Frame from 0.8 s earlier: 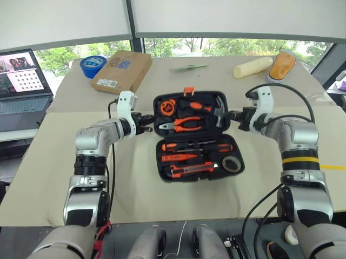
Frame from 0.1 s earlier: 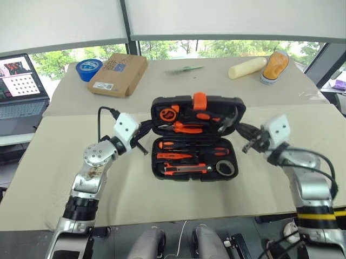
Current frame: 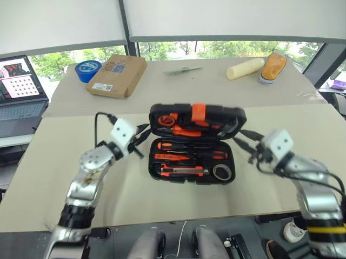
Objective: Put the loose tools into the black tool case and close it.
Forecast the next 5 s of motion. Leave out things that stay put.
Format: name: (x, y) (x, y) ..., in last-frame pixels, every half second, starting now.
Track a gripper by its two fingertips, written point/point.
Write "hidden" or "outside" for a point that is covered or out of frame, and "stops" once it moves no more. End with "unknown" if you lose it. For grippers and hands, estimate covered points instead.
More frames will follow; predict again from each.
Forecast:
black tool case: (195, 144) (197, 150) (199, 156) (200, 158) (199, 156) (195, 155) stops
left gripper: (150, 124)/(151, 129) (156, 129)/(157, 134) (162, 134)/(162, 138) (175, 140)/(174, 142) (198, 145)/(196, 147) (197, 151)/(195, 153) stops
right gripper: (232, 138)/(239, 131) (228, 155)/(232, 149) (223, 172)/(226, 168) (222, 180)/(223, 178) (227, 177)/(228, 175) (210, 177)/(211, 175) (215, 183)/(216, 181) (214, 181)/(219, 178) (210, 178)/(221, 171) (207, 175)/(222, 165) (208, 173)/(220, 165)

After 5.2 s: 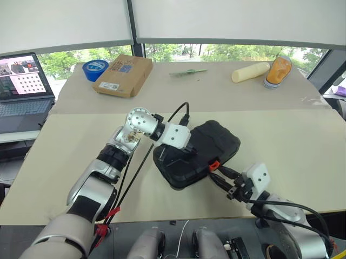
black tool case: (197, 154) (200, 156) (202, 158) (204, 160) (207, 161) (208, 161) (206, 159) (205, 159) (204, 156) (203, 156) (200, 155)
left gripper: (197, 151)/(194, 153) (200, 155)/(197, 157) (201, 158)/(198, 160) (203, 159)/(201, 162) (206, 161)/(204, 163) (208, 161)/(205, 164) (207, 160)/(204, 162) (207, 159)/(204, 162) (206, 158)/(203, 160) (205, 157)/(203, 160) (198, 145)/(194, 157)
right gripper: (208, 172)/(218, 167) (218, 180)/(227, 172) (219, 197)/(228, 187) (224, 189)/(226, 188) (219, 187)/(220, 185) (216, 186)/(218, 184) (218, 182)/(219, 180) (220, 180)/(222, 179) (220, 176)/(222, 175) (221, 172)/(222, 170) (230, 177)/(237, 165)

